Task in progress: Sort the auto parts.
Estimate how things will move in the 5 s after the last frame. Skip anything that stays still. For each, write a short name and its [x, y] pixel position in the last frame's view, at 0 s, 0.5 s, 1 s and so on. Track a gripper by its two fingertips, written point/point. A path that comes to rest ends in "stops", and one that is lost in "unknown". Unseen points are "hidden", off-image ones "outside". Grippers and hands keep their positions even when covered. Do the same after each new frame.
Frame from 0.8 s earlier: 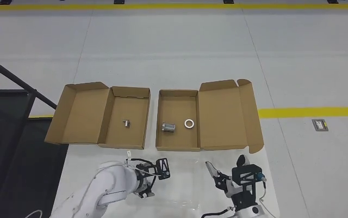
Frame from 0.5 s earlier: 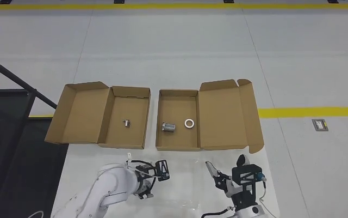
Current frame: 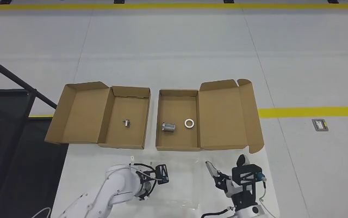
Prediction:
metal bearing ring: hidden hidden hidden hidden hidden hidden hidden hidden [138, 129] [138, 125] [138, 121]
robot's left gripper: [145, 170]/[149, 200] [145, 178]/[147, 196] [146, 178]/[148, 194] [145, 178]/[147, 194] [145, 178]/[147, 193] [150, 181]/[150, 185] [151, 158]/[153, 162] [150, 155]/[152, 159] [135, 123]/[138, 125] [135, 115]/[138, 116] [132, 113]/[143, 116]

